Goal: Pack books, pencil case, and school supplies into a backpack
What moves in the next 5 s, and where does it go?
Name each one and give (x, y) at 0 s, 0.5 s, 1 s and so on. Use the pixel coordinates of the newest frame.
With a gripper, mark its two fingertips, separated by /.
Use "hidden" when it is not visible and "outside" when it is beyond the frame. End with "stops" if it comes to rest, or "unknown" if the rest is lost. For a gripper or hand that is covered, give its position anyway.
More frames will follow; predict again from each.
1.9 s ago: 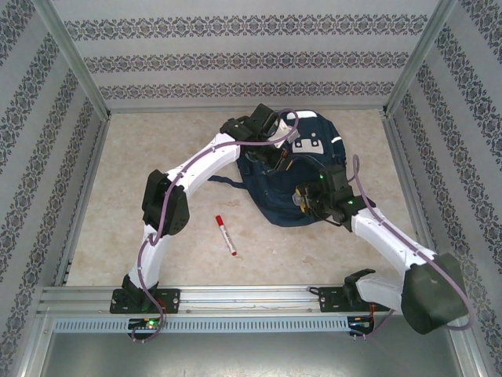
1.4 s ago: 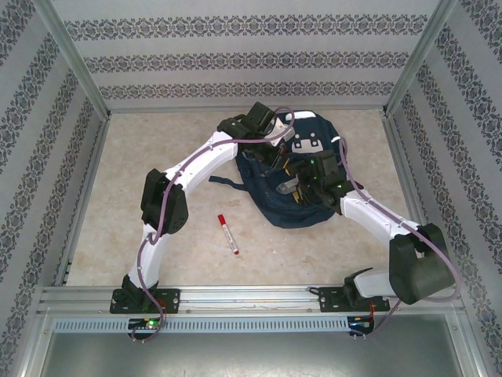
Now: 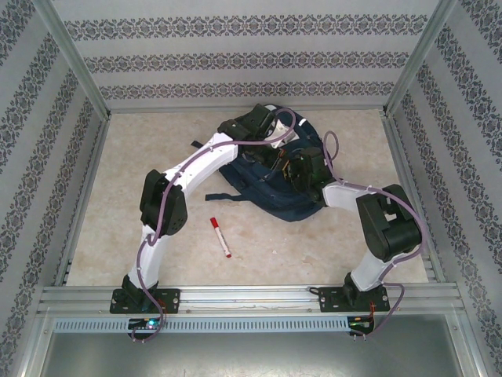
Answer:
navy blue backpack: (274, 164) (273, 165) (273, 167) (268, 163) (263, 161) (261, 159) (262, 156) (261, 156) (256, 158) stops
red-capped white marker: (220, 237) (220, 237) (220, 237) (220, 237) (220, 237) (220, 237) (220, 237) (250, 235) (283, 196) hidden hidden
robot's left gripper: (287, 166)/(288, 167) (285, 166)/(285, 166) (284, 167)/(284, 167) (277, 164)/(278, 164) (271, 158)/(272, 158) (267, 162)/(267, 162) (260, 158)/(260, 159) (258, 158)/(258, 158) (256, 157)/(256, 157) (263, 160)/(263, 160) (263, 158)/(264, 158)
robot's right gripper: (283, 166)/(283, 168) (286, 160)/(287, 164) (293, 165)/(293, 165) (282, 152)/(283, 154) (284, 160)/(288, 166) (228, 242)/(240, 230) (217, 245)/(228, 234) (244, 243)/(247, 241) (278, 197)/(281, 198) (276, 178)/(277, 180) (268, 160)/(274, 172)

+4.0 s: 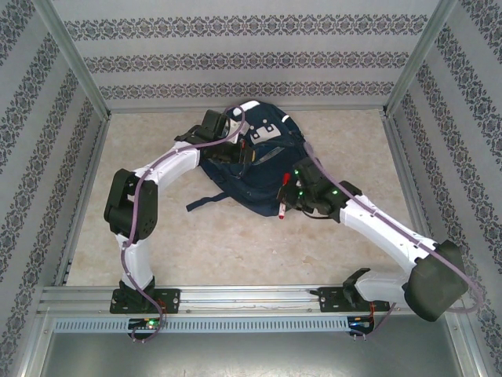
navy blue backpack: (256, 158) (256, 158) (256, 158) (256, 158) (256, 158) (256, 158) (254, 158) (246, 163) (238, 168) (234, 170) (234, 171)
robot's left gripper: (256, 157)/(256, 157) (263, 160)/(263, 160) (263, 158)/(264, 158) (257, 158)/(264, 159) (230, 167)/(238, 164) (233, 173)/(242, 168) (241, 172)/(241, 172) (236, 190)/(236, 190) stops
robot's right gripper: (279, 196)/(282, 197) (276, 177)/(277, 180) (269, 160)/(274, 172) (290, 176)/(300, 185) (290, 183)/(303, 188) (281, 189)/(295, 193) (283, 182)/(297, 189) (276, 165)/(283, 169) (265, 184)/(275, 191) (238, 200)/(245, 204) (236, 195)/(244, 202)

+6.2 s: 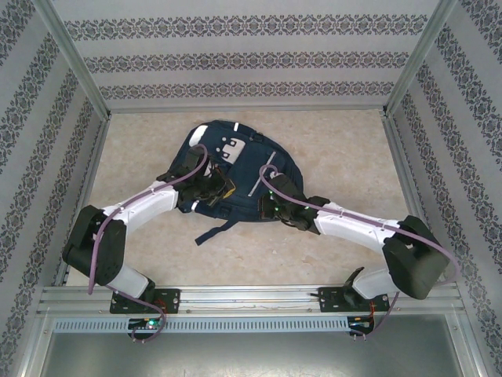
robot's left gripper: (235, 189)/(235, 189) (233, 188)/(234, 187) (217, 190)/(225, 185) (218, 200)/(227, 190) (226, 206)/(236, 195) (233, 203)/(238, 197) (237, 201)/(237, 200) (237, 201)/(237, 200) (237, 201)/(237, 200) (235, 200)/(236, 200) (215, 194)/(216, 193)
robot's right gripper: (261, 204)/(261, 204) (257, 211)/(257, 211) (249, 220)/(251, 219) (241, 223)/(250, 216) (245, 219)/(245, 219) (244, 212)/(244, 212) (245, 219)/(248, 217) (240, 220)/(250, 216) (247, 215)/(249, 215) (266, 209)/(266, 209) (276, 202)/(276, 202)

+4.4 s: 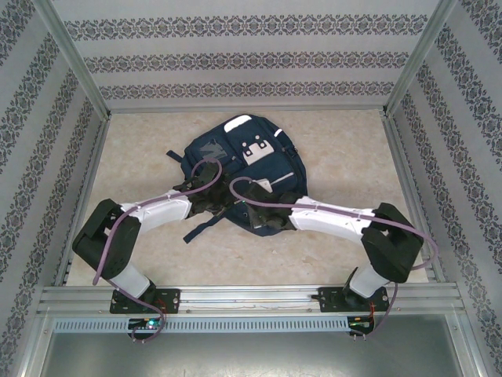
navy blue backpack: (246, 174) (235, 177) (232, 176) (229, 176) (227, 177) (226, 178) (226, 178) (228, 178) (240, 184) stops
robot's left gripper: (237, 200)/(237, 200) (220, 198)/(221, 197) (187, 178)/(197, 172) (190, 211)/(202, 202) (196, 209)/(207, 198) (208, 207)/(208, 207) (206, 203)/(206, 203) (200, 187)/(203, 186) (192, 193)/(203, 183) (207, 207)/(208, 207) (208, 205)/(208, 205)
robot's right gripper: (259, 212)/(259, 212) (280, 201)/(280, 201) (248, 209)/(248, 209) (233, 210)/(233, 210) (225, 217)/(225, 217) (221, 221)/(222, 221) (247, 210)/(247, 210) (229, 215)/(229, 215) (217, 226)/(217, 226) (218, 226)/(218, 226) (236, 213)/(236, 213)

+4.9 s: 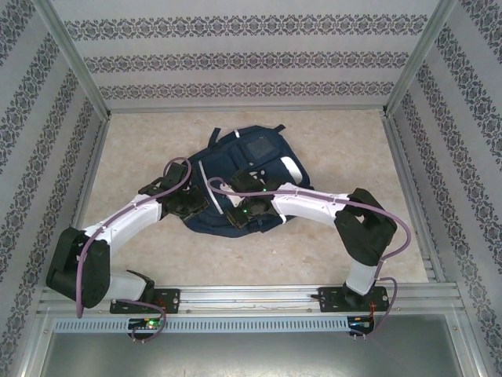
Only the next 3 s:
navy blue backpack: (242, 182) (236, 177) (233, 177) (230, 177) stops
robot's left gripper: (207, 206)/(207, 206) (207, 203)/(207, 203) (178, 183)/(200, 171) (138, 185)/(168, 182) (153, 184)/(180, 187) (155, 175)/(181, 176) (153, 174)/(179, 175)
robot's right gripper: (233, 217)/(233, 217) (241, 207)/(244, 206) (265, 193)/(290, 184) (332, 188)/(363, 188) (333, 190)/(360, 191) (325, 170)/(352, 169) (323, 169)/(349, 169)

